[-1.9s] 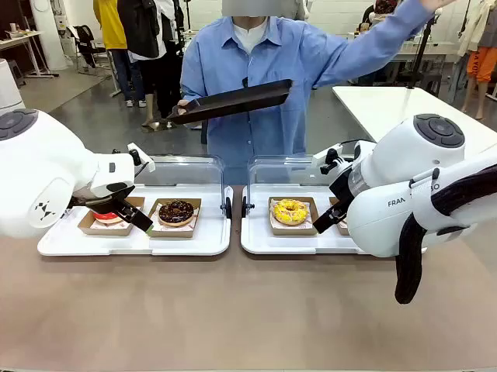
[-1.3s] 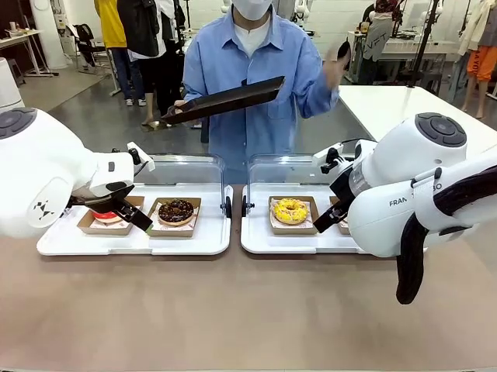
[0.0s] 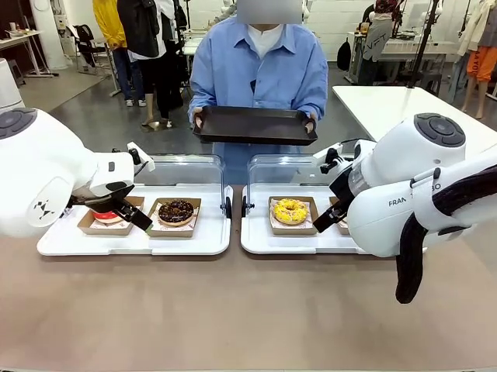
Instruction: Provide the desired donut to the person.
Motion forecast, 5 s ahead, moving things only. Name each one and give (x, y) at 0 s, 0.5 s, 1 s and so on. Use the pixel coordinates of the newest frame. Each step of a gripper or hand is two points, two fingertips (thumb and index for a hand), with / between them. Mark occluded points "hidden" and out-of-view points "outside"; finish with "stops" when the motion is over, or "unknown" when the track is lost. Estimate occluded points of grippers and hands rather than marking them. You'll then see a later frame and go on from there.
black serving tray: (255, 126) (239, 126) (236, 125) (238, 125) (240, 124) (241, 122) (244, 120) (245, 120) (238, 115) (237, 113) (233, 113)
hand on the left: (201, 110)/(200, 126) (185, 113)/(185, 129) (182, 111)/(182, 128) (185, 110)/(184, 127) (188, 109)/(187, 125) (191, 107)/(188, 123) (193, 105)/(190, 121) (198, 105)/(191, 121) (192, 106)/(185, 121) (192, 104)/(184, 118) (190, 102)/(182, 117)
hand on the right: (312, 115)/(308, 132) (297, 114)/(294, 129) (294, 114)/(291, 130) (296, 114)/(292, 130) (299, 114)/(295, 130) (299, 111)/(296, 128) (299, 109)/(298, 126) (298, 108)/(299, 126) (300, 108)/(294, 128) (357, 64)/(376, 67) (363, 95)/(379, 111)
robot's left gripper: (148, 226)/(123, 209) (115, 189)/(88, 165) (91, 179)/(61, 152) (97, 174)/(74, 155) (32, 149)/(53, 142) outside/(15, 131) outside outside stops
robot's right gripper: (344, 210)/(318, 227) (380, 167)/(348, 187) (415, 140)/(377, 163) (408, 156)/(383, 158) (440, 120)/(446, 103) (475, 134)/outside outside outside stops

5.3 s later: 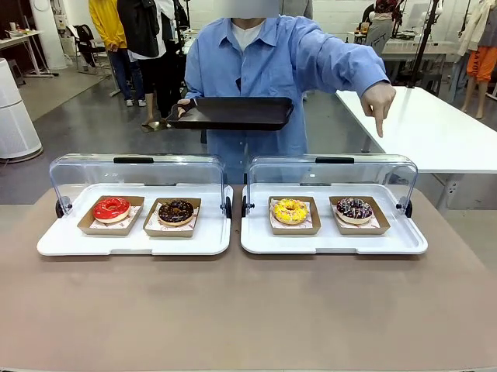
hand on the right: (367, 114)/(381, 137) (360, 109)/(375, 130) (358, 103)/(372, 122) (356, 102)/(369, 123) (357, 106)/(369, 129) (358, 110)/(368, 134) (356, 111)/(366, 135) (354, 111)/(364, 136) (355, 113)/(364, 138) stops
robot's right gripper: outside outside outside (494, 151)/outside (432, 185)/(466, 204) (414, 185)/(441, 206) (416, 186)/(446, 207) (400, 189)/(419, 216) (398, 206)/(412, 237) (382, 214)/(395, 242) (377, 207)/(388, 232)

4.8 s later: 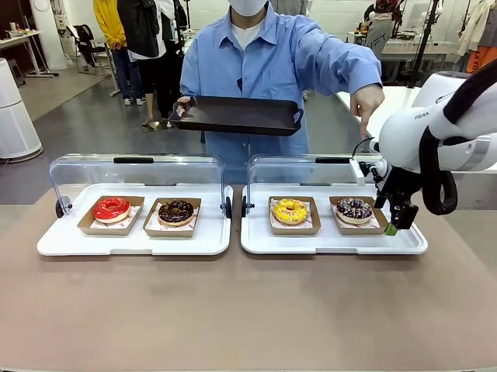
hand on the right: (354, 115)/(363, 139) (354, 116)/(363, 141) (354, 116)/(363, 141) (354, 115)/(364, 141) (355, 113)/(364, 139) (355, 112)/(364, 138) (355, 111)/(364, 137) (355, 112)/(365, 137) (352, 111)/(359, 134) (336, 108)/(338, 128) (307, 108)/(307, 127)
robot's right gripper: (378, 208)/(389, 234) (377, 207)/(388, 232) (377, 208)/(387, 234) (373, 214)/(384, 238) (369, 216)/(379, 239) (369, 217)/(379, 240) (372, 220)/(383, 243) (374, 227)/(381, 242) (375, 232)/(379, 239) (376, 236)/(376, 236) (375, 236)/(375, 236)

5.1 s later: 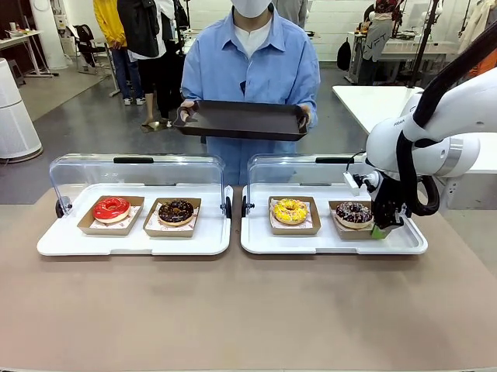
black serving tray: (241, 120) (247, 122) (250, 122) (249, 122) (245, 124) (238, 127) (238, 136) (238, 141) (238, 139) stops
white-sprinkled chocolate donut in cardboard box: (360, 219) (370, 212) (378, 189) (384, 143) (384, 122) (378, 119) (377, 119) (377, 119) (346, 87) (299, 98) (290, 119)
hand on the left: (193, 104)/(185, 120) (198, 107)/(190, 123) (200, 109)/(191, 125) (198, 107)/(188, 124) (191, 108)/(181, 126) (183, 110)/(171, 128) (178, 116)/(167, 134) stops
hand on the right: (301, 108)/(301, 127) (304, 109)/(308, 128) (305, 109)/(311, 127) (304, 107)/(311, 125) (301, 107)/(310, 126) (299, 108)/(308, 128) (303, 115)/(312, 135) (304, 118)/(314, 139) (305, 116)/(315, 137) stops
robot's right gripper: (376, 235)/(376, 235) (389, 228)/(389, 228) (406, 204)/(406, 205) (417, 146)/(417, 146) (392, 127)/(393, 127) (397, 121)/(397, 121) (397, 123)/(397, 123) (397, 123)/(397, 123) (365, 92)/(365, 92) (312, 104)/(312, 104) (303, 124)/(303, 124)

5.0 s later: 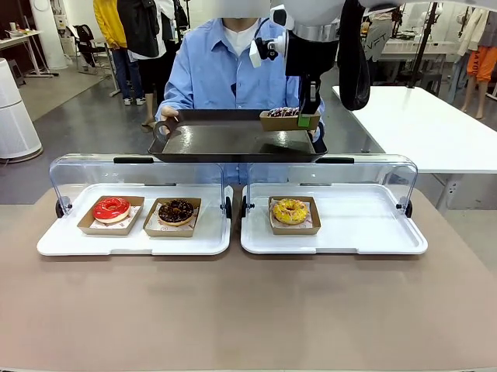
black serving tray: (238, 136) (238, 136) (238, 136) (237, 134) (236, 133) (237, 132) (240, 126) (244, 121) (248, 121) (250, 126) (252, 125)
white-sprinkled chocolate donut in cardboard box: (290, 119) (290, 130) (290, 133) (290, 132) (289, 131) (288, 129) (289, 124) (290, 119) (289, 119) (288, 124) (290, 124)
hand on the left: (177, 114)/(167, 133) (177, 114)/(167, 133) (177, 114)/(167, 132) (177, 113)/(167, 131) (176, 112)/(166, 130) (176, 112)/(167, 129) (180, 108)/(171, 125) (184, 105)/(175, 121) (193, 106)/(184, 120) (201, 111)/(194, 126) (204, 110)/(195, 126)
hand on the right: (306, 114)/(314, 134) (306, 114)/(314, 134) (306, 114)/(313, 133) (306, 113)/(313, 132) (304, 112)/(311, 130) (304, 111)/(311, 130) (304, 109)/(312, 126) (304, 107)/(312, 123) (301, 108)/(308, 124) stops
robot's right gripper: (303, 124)/(303, 124) (303, 137)/(303, 137) (301, 131)/(304, 146) (301, 126)/(306, 146) (301, 125)/(306, 146) (307, 117)/(315, 137) (378, 101)/(395, 125) (400, 137)/(415, 162) (400, 133)/(416, 158) (401, 133)/(417, 158) (424, 114)/(438, 131)

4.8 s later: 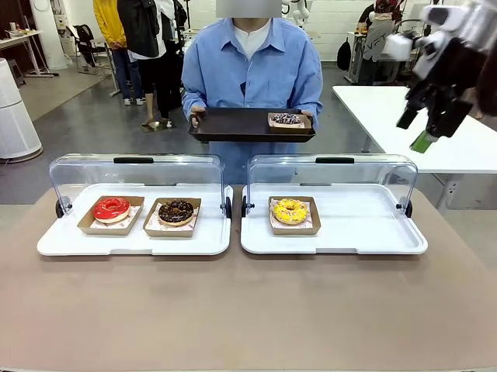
hand on the left: (203, 110)/(195, 126) (204, 109)/(196, 126) (197, 107)/(192, 125) (190, 105)/(187, 124) (178, 89)/(174, 109) (171, 78)/(164, 101) (177, 111)/(169, 137) (181, 120)/(176, 146) (181, 123)/(176, 149) (178, 123)/(174, 148) (177, 122)/(175, 147)
hand on the right: (302, 112)/(308, 126) (303, 112)/(308, 127) (304, 112)/(308, 128) (305, 113)/(308, 129) (306, 113)/(308, 130) (304, 111)/(307, 129) (304, 109)/(307, 128) (302, 109)/(304, 126) (299, 105)/(301, 122) (296, 104)/(298, 121) (295, 103)/(298, 121)
robot's left gripper: outside outside outside outside outside outside outside outside outside outside/(15, 138) (57, 187)/(86, 161)
robot's right gripper: (405, 127)/(419, 148) (460, 108)/(479, 121) (483, 121)/outside stops

